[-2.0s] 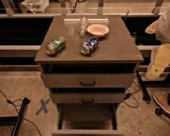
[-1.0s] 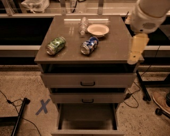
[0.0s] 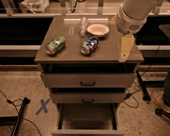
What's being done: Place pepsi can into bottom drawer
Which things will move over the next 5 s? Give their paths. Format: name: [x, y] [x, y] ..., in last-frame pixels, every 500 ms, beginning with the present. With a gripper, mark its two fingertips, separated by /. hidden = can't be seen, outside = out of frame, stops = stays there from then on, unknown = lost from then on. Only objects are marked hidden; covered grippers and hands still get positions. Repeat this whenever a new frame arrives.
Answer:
blue Pepsi can: [90, 45] [90, 45] [90, 45] [90, 45] [90, 45] [90, 45] [89, 46] [93, 42] [96, 38] [114, 33] [125, 35]
robot gripper with yellow fingers: [122, 61]/[111, 21] [113, 57]/[93, 22] [110, 53]/[81, 29] [108, 50]/[75, 36] [106, 48]/[76, 38] [104, 46]/[76, 40] [98, 47]/[82, 43] [101, 44]/[86, 38] [105, 42]/[90, 32] [122, 40]/[110, 26] [132, 43]/[122, 28]

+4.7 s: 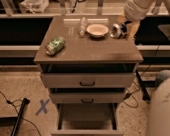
blue Pepsi can: [120, 31] [127, 36] [134, 42] [142, 45] [140, 55] [133, 69] [121, 84] [110, 96] [110, 101] [107, 103] [104, 105]
robot gripper with yellow fingers: [128, 40]/[117, 24] [134, 45]/[125, 30] [141, 51]/[133, 36] [148, 55]/[142, 39] [146, 66]/[142, 48] [139, 81]/[135, 62] [127, 96]/[123, 77] [115, 108]/[112, 90] [114, 113]/[112, 95] [110, 113]/[109, 97] [106, 114]/[106, 100]

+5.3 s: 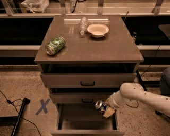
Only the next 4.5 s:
blue Pepsi can: [103, 107] [106, 108] [106, 111] [104, 114] [103, 118] [101, 121] [100, 121] [99, 121] [98, 121] [97, 121]
robot gripper with yellow fingers: [104, 117]/[105, 103] [107, 116]/[108, 103] [106, 119]/[108, 106] [105, 122]/[106, 110] [104, 126]/[105, 114] [102, 128]/[103, 116] [101, 129]/[103, 117] [100, 131]/[101, 116] [99, 134]/[99, 116] [98, 135]/[97, 115]

